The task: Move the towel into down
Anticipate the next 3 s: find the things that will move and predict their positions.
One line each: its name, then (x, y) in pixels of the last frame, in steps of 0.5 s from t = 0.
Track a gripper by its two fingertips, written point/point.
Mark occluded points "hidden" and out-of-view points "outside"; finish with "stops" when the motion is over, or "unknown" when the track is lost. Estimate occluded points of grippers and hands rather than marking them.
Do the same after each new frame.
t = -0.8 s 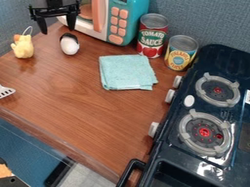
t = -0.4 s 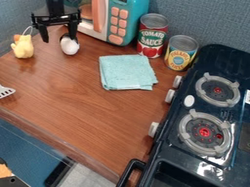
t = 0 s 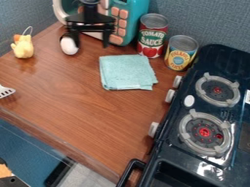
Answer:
light blue folded towel: (127, 73) (127, 73) (127, 73) (119, 83) (98, 108) (86, 121) (84, 117)
black robot gripper: (77, 47)/(105, 48) (106, 60)/(133, 63) (112, 71)/(137, 75) (104, 85)/(130, 89) (81, 110)/(109, 114) (65, 125)/(96, 130) (61, 99)/(95, 103)

